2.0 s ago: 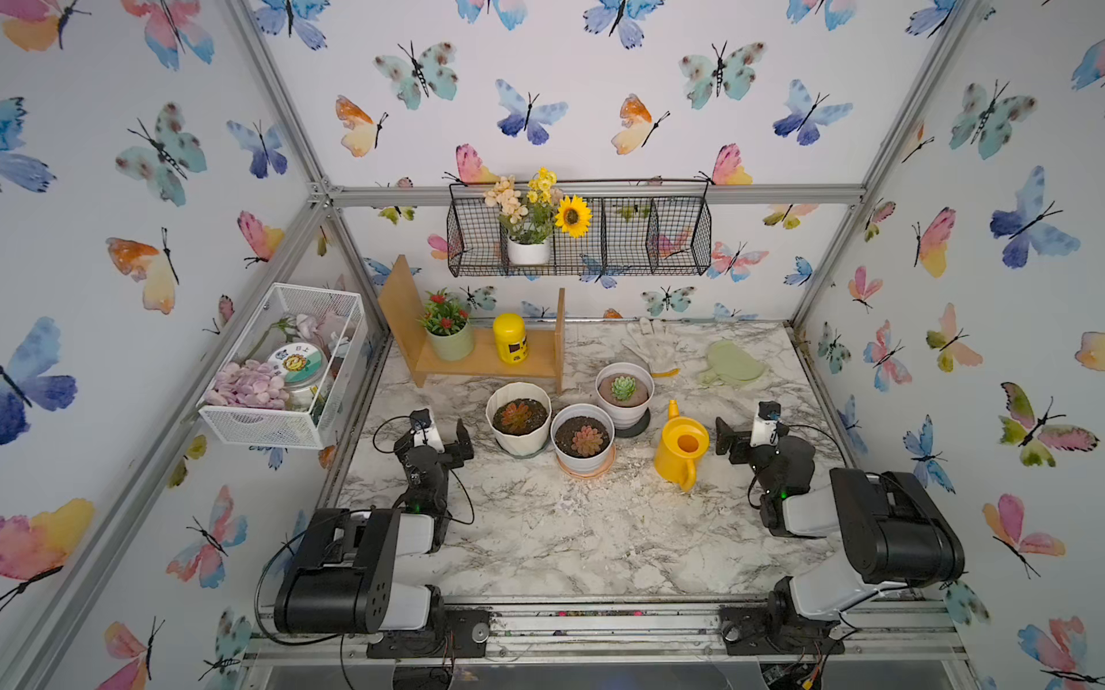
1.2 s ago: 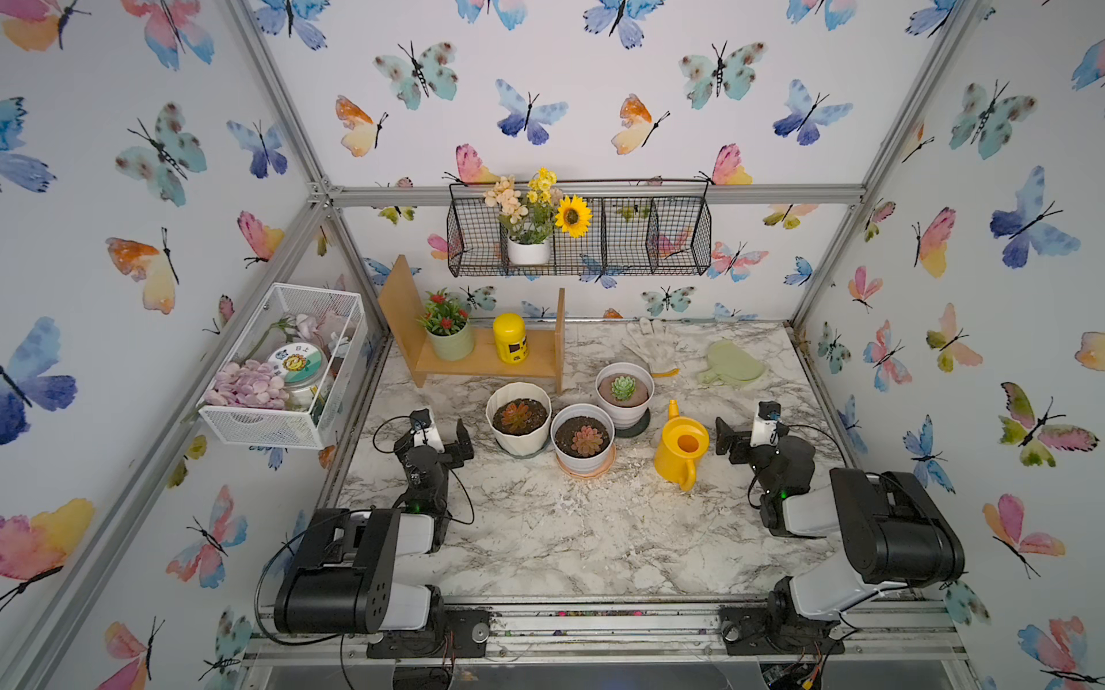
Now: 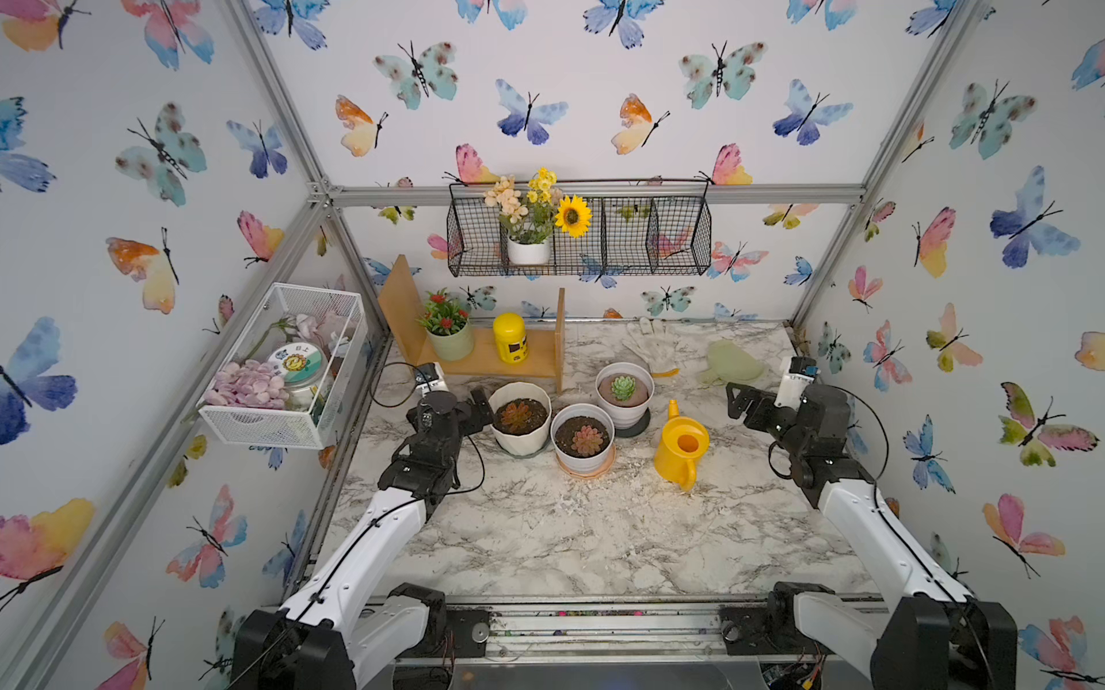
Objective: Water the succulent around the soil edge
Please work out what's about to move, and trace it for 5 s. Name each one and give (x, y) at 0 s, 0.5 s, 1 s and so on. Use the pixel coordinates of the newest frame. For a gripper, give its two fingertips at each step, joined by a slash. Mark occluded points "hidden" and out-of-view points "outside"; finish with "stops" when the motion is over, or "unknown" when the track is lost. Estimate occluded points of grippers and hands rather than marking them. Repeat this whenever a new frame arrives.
yellow watering can: (680, 448) (680, 448) (680, 448) (680, 448) (680, 448) (680, 448) (680, 448) (685, 442) (670, 410) (664, 416) (658, 425)
left gripper: (442, 386)/(478, 386) (468, 407)/(499, 414) (481, 423)/(510, 432) (485, 430)/(515, 439) (486, 433)/(515, 441) (487, 436)/(516, 443) (487, 436)/(516, 443) (487, 435)/(516, 442) (488, 420)/(516, 430) stops
right gripper: (727, 385)/(765, 383) (686, 420)/(719, 416) (675, 463)/(706, 456) (676, 484)/(707, 477) (674, 481)/(706, 476) (672, 478)/(704, 474) (684, 474)/(696, 473) (689, 466)/(699, 464) (677, 436)/(686, 431) stops

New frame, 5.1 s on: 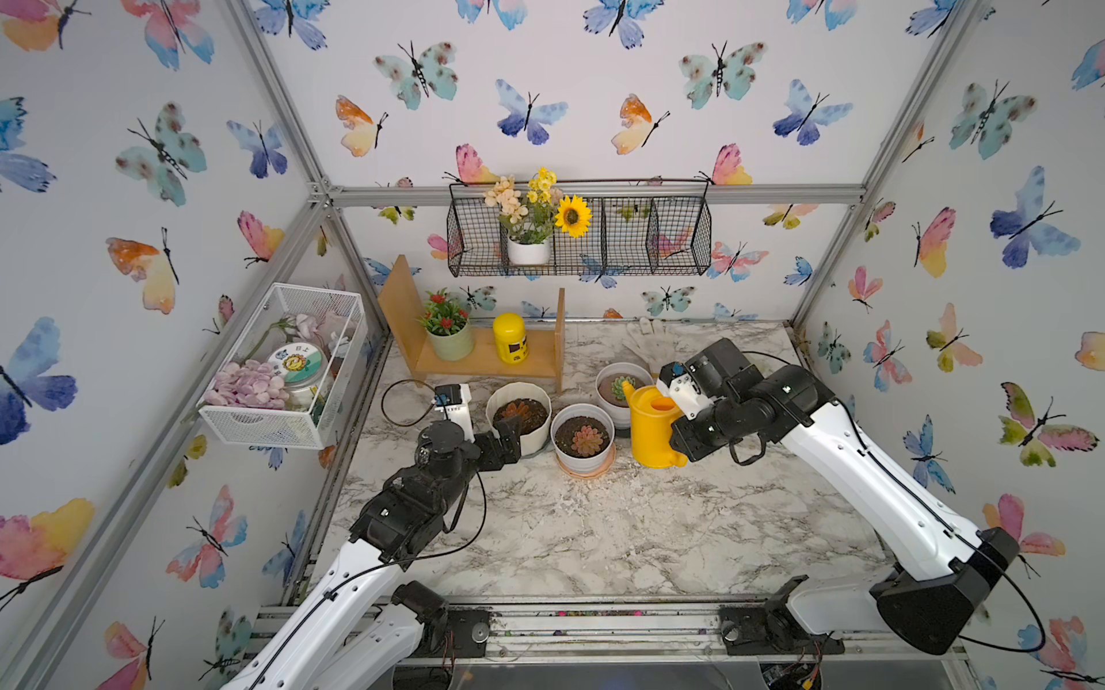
yellow watering can: (656, 426) (637, 423) (642, 411) (646, 400) (649, 406) (646, 430) (634, 428) (626, 411) (634, 394) stops
left gripper: (490, 419)/(518, 431) (499, 417)/(525, 429) (496, 400)/(521, 410) (492, 382)/(517, 391) (492, 372)/(516, 383) (497, 383)/(519, 397) (495, 385)/(518, 398) (495, 385)/(518, 398) (502, 381)/(524, 395) (504, 374)/(527, 386) (500, 369)/(523, 381)
right gripper: (672, 443)/(680, 436) (653, 433)/(661, 426) (656, 424)/(665, 417) (659, 414)/(668, 407) (661, 421)/(670, 414) (659, 442)/(666, 435) (647, 438)/(654, 431) (638, 420)/(645, 414) (646, 402)/(653, 395) (653, 400)/(658, 393) (657, 400)/(662, 393)

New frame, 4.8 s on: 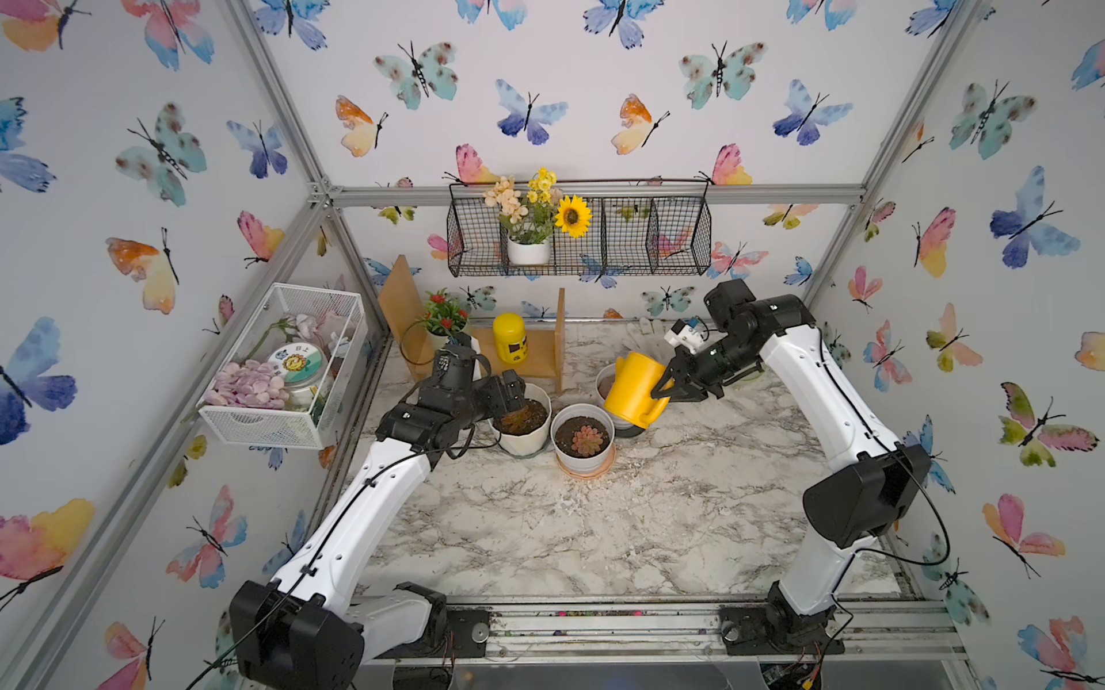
yellow watering can: (637, 390) (653, 400) (657, 415) (642, 416) (628, 404) (647, 386) (660, 404) (651, 425) (629, 450) (624, 461) (619, 475)
left gripper: (501, 369)/(523, 381) (499, 367)/(521, 379) (500, 367)/(523, 379) (501, 370)/(524, 383) (501, 371)/(525, 385) (501, 371)/(525, 385) (501, 372)/(525, 386) (497, 382)/(519, 396) (494, 398)/(514, 413) stops
right gripper: (653, 397)/(658, 390) (666, 405)/(672, 398) (673, 422)/(678, 415) (659, 423)/(664, 416) (644, 410)/(649, 403) (662, 391)/(667, 384) (677, 412)/(682, 405) (667, 436)/(674, 430) (647, 461)/(654, 454) (642, 472)/(649, 465) (635, 483)/(642, 476)

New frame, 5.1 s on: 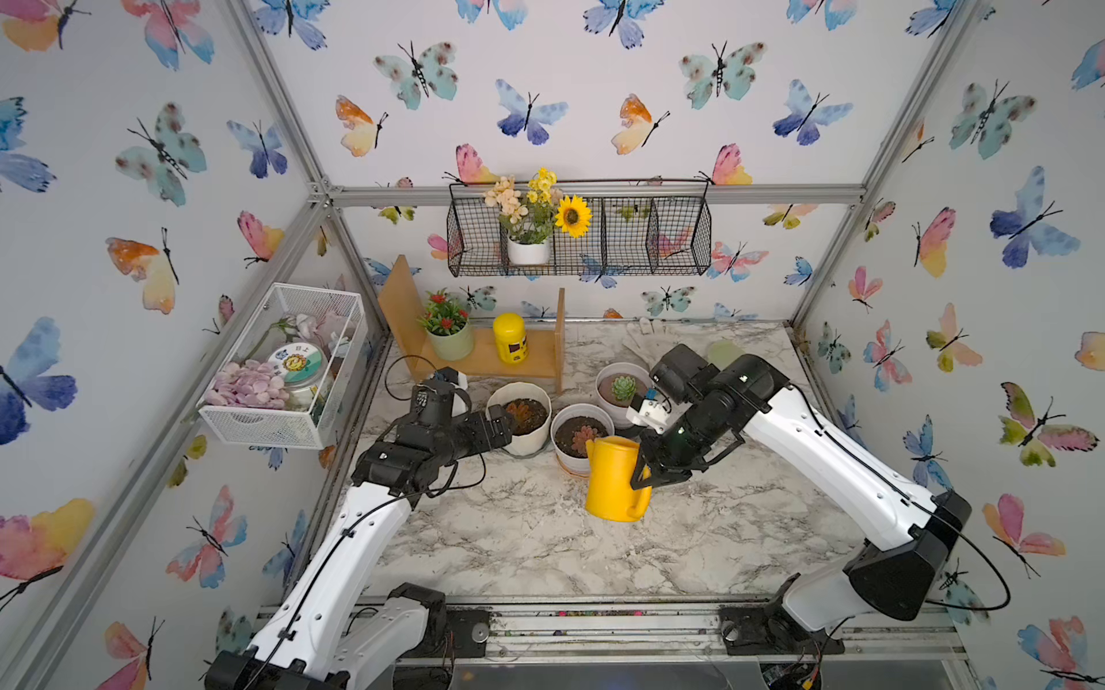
yellow watering can: (616, 480) (603, 477) (596, 472) (590, 467) (584, 461) (582, 451) (598, 441) (613, 445) (622, 459) (625, 472) (628, 477)
right gripper: (632, 486)/(639, 480) (619, 483)/(626, 476) (610, 479)/(617, 472) (604, 472)/(610, 465) (598, 466)/(605, 459) (596, 456)/(603, 449) (610, 444)/(617, 437) (627, 452)/(634, 445) (637, 466)/(644, 459) (639, 478)/(646, 472) (643, 483)/(650, 477)

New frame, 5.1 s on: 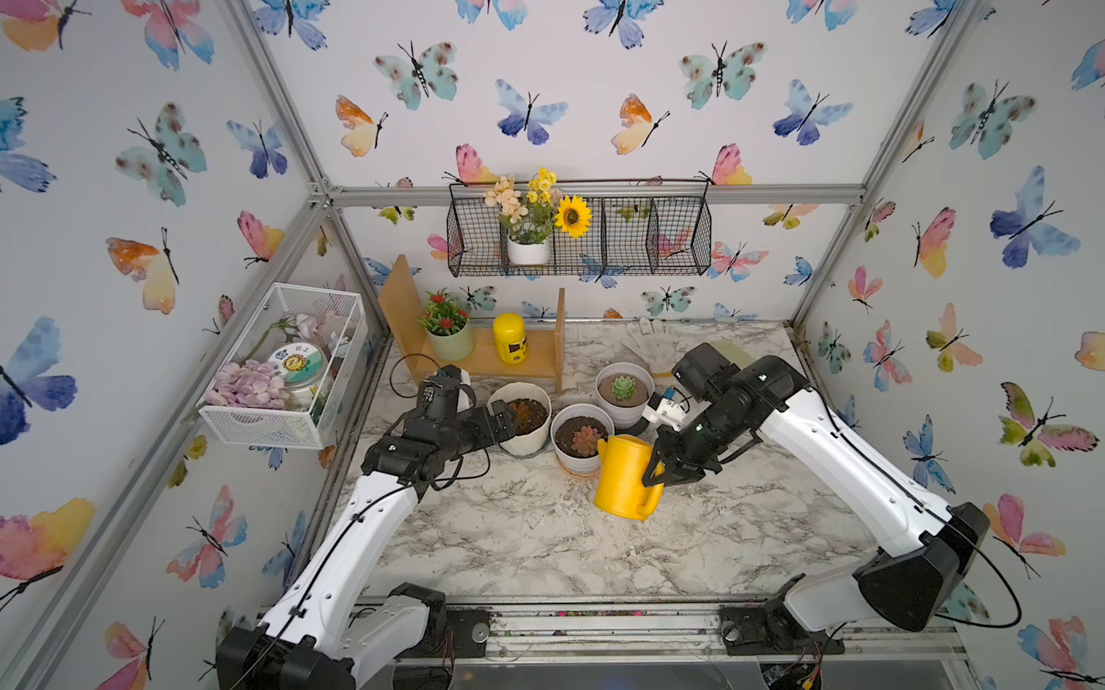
yellow watering can: (628, 478) (609, 440) (596, 415) (584, 414) (568, 431) (559, 441) (552, 447) (542, 452) (529, 453) (518, 450) (507, 444)
left gripper: (494, 400)/(514, 414) (472, 389)/(493, 403) (453, 389)/(472, 402) (448, 391)/(467, 404) (446, 393)/(464, 407) (450, 397)/(468, 413) stops
right gripper: (644, 485)/(651, 478) (627, 452)/(634, 445) (612, 428)/(619, 422) (597, 429)/(606, 422) (580, 443)/(589, 436) (570, 451)/(579, 444) (563, 455)/(571, 448) (554, 459)/(561, 452) (539, 458)/(546, 451) (529, 455)/(535, 448) (518, 449)/(525, 442)

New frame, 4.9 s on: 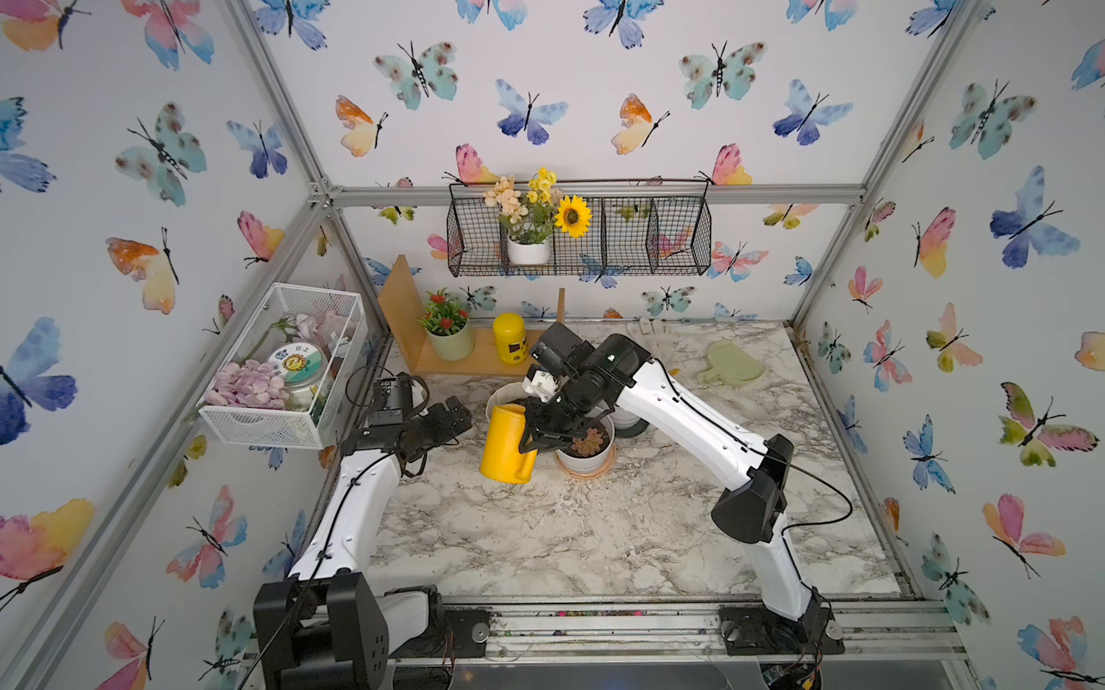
yellow watering can: (508, 445) (505, 440) (516, 427) (531, 422) (543, 430) (549, 441) (546, 441) (546, 435) (570, 395) (662, 364) (709, 407)
left gripper: (452, 397)/(471, 414) (452, 395)/(471, 412) (453, 394)/(472, 412) (454, 393)/(473, 411) (453, 393)/(473, 411) (452, 393)/(472, 410) (452, 392)/(473, 409) (458, 393)/(479, 410) (457, 384)/(477, 400) (470, 375)/(491, 389) (476, 390)/(499, 401)
right gripper: (520, 450)/(527, 443) (516, 445)/(523, 438) (527, 432)/(534, 425) (541, 428)/(548, 421) (553, 437)/(560, 430) (560, 448)/(567, 441) (558, 449)/(565, 442) (558, 444)/(565, 438) (580, 413)/(589, 406) (666, 389)/(677, 386) (701, 438)/(711, 435)

